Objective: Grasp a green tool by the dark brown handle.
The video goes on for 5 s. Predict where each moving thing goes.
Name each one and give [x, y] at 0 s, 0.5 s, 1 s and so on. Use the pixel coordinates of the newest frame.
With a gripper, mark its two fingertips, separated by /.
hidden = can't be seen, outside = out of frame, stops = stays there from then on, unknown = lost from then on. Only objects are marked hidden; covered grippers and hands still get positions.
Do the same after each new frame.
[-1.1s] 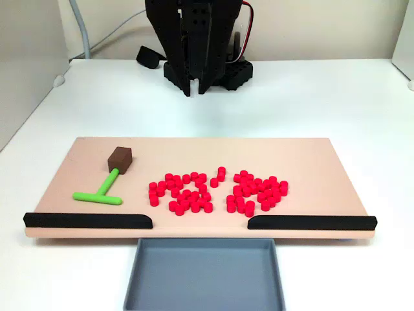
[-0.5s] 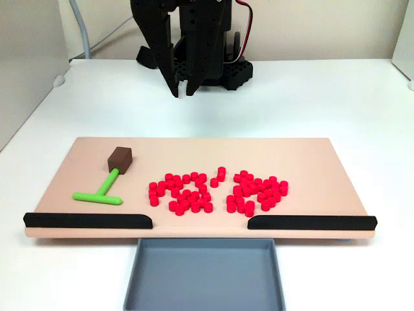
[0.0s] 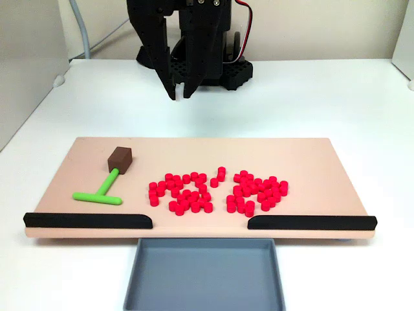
gripper: [178, 98]/[178, 98] [161, 97]/[161, 97] [119, 121]/[119, 121] [109, 129]/[111, 130] [112, 135]/[140, 139] [107, 144]/[137, 148] [103, 153]/[131, 157] [104, 161]/[128, 164] [109, 163]/[130, 165] [110, 163]/[123, 164] [110, 162]/[120, 163]

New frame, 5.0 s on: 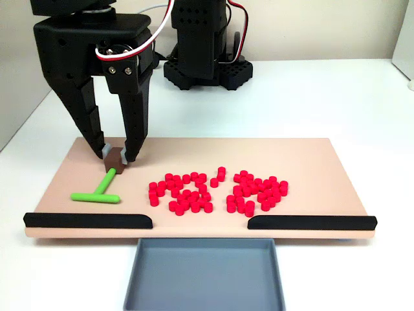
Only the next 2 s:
green T-shaped tool with dark brown handle: [105, 178] [147, 134] [194, 107] [217, 109] [219, 111]
gripper: [110, 162]/[120, 163] [142, 108]/[153, 109] [194, 95]/[205, 95] [208, 97]/[219, 97] [204, 98]/[215, 97]

